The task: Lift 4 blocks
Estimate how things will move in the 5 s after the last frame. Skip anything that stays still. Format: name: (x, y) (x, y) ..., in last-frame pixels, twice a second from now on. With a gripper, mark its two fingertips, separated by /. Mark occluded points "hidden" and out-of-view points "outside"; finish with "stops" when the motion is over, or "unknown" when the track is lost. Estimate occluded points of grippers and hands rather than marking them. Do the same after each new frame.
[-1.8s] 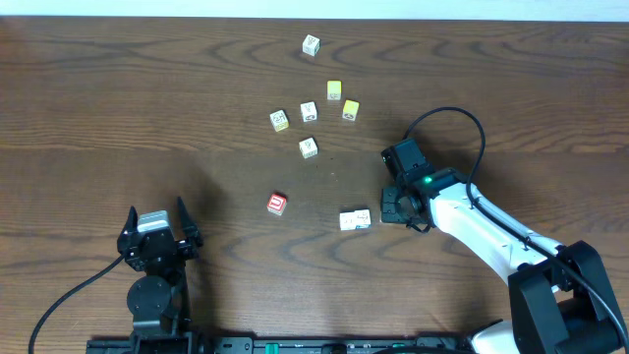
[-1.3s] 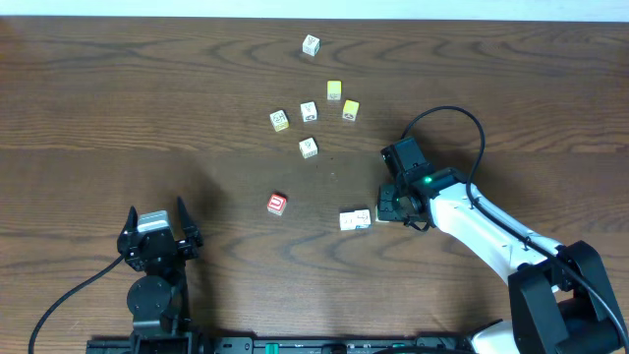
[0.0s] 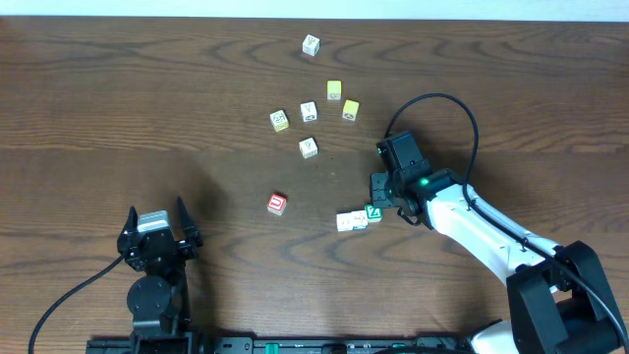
robot's left gripper: (150, 199)/(192, 194) (150, 199)/(192, 194) (150, 199)/(192, 194) (150, 199)/(192, 194) (150, 199)/(192, 194) (150, 199)/(192, 194) (150, 199)/(192, 194) (150, 199)/(192, 194) (150, 199)/(192, 194) (150, 199)/(192, 194) (172, 195)/(211, 194)
robot's right gripper: (386, 186)/(386, 186) (377, 193)/(377, 193) (374, 203)/(374, 203) (374, 197)/(374, 197) (394, 203)/(394, 203) (385, 210)/(385, 210) (384, 210)/(384, 210) (388, 193)/(396, 192) (361, 163)/(385, 159) (366, 159)/(393, 154) (386, 153)/(412, 148)

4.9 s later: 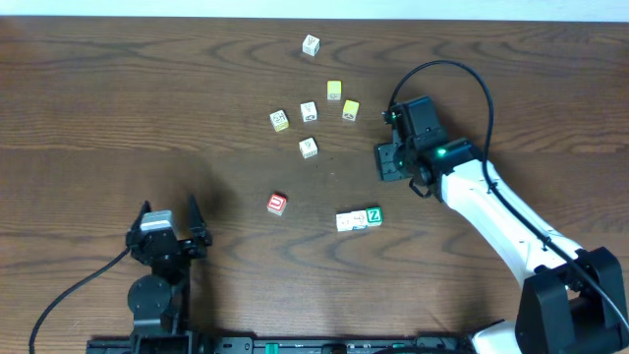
robot's left gripper: (166, 195)/(206, 193) (204, 143)/(241, 148) (264, 174)/(299, 188) (278, 205)/(310, 223) (270, 203)/(304, 221) (269, 194)/(299, 212) (273, 193)/(299, 209) (276, 192)/(297, 204) (276, 195)/(296, 207) (279, 186)/(299, 198) (280, 192)/(295, 201)
robot's right gripper: (381, 157)/(408, 153) (398, 145)/(423, 142) (411, 149)/(436, 147) (409, 157)/(427, 156) (403, 158)/(421, 157) stops

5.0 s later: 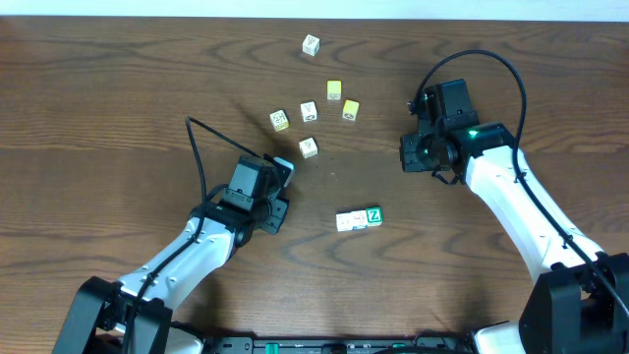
robot's left gripper: (280, 192)/(295, 201) (280, 193)/(293, 201) (278, 193)/(288, 196) (276, 193)/(286, 195) (281, 185)/(292, 188) (299, 202)/(310, 204) (306, 205)/(317, 205) (321, 213)/(331, 214) (323, 215)/(334, 215) (331, 219)/(341, 220) (330, 219)/(341, 219)

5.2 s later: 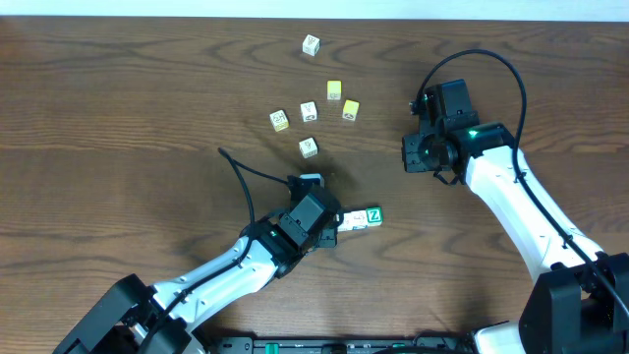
robot's left gripper: (329, 218)/(342, 219) (329, 218)/(342, 219) (328, 218)/(344, 219) (328, 217)/(343, 218) (329, 214)/(337, 214) (310, 211)/(311, 211) (318, 215)/(320, 215) (325, 221)/(327, 221) (331, 219)/(332, 219) (330, 220)/(332, 220) (320, 213)/(322, 213)
robot's right gripper: (409, 153)/(422, 152) (409, 153)/(422, 152) (409, 153)/(422, 152) (409, 153)/(422, 152) (409, 153)/(422, 152) (410, 153)/(423, 152) (410, 153)/(423, 152) (410, 153)/(423, 152) (410, 153)/(423, 152) (414, 153)/(414, 153) (408, 146)/(408, 146)

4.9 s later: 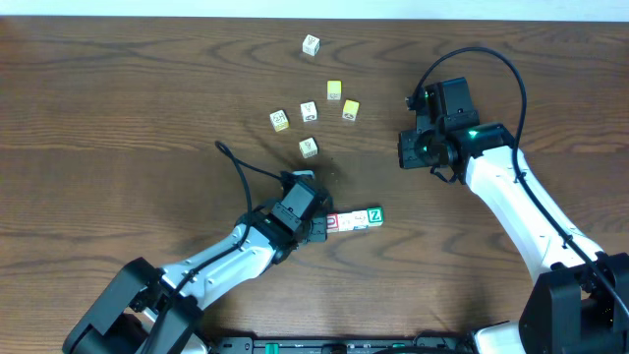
robot's left gripper: (324, 216)/(326, 216) (314, 205)/(315, 206) (303, 209)/(305, 209) stops
robot's right gripper: (408, 147)/(408, 147) (419, 152)/(419, 152) (434, 197)/(434, 197) (416, 209)/(416, 209) (397, 201)/(397, 201) (379, 195)/(379, 195) (376, 199)/(376, 199) (376, 200)/(376, 200) (377, 202)/(377, 202) (378, 204)/(378, 204) (375, 199)/(375, 199)

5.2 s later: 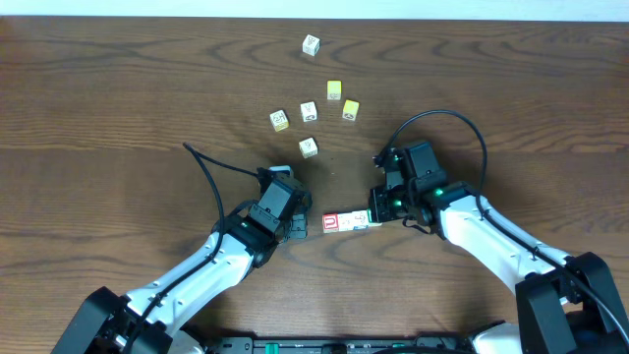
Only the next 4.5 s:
robot's right gripper: (370, 202)/(370, 202) (369, 203)/(369, 203) (370, 204)/(370, 204) (371, 206)/(371, 206) (373, 199)/(373, 199) (410, 205)/(410, 205) (419, 214)/(419, 214) (421, 218)/(421, 218) stops

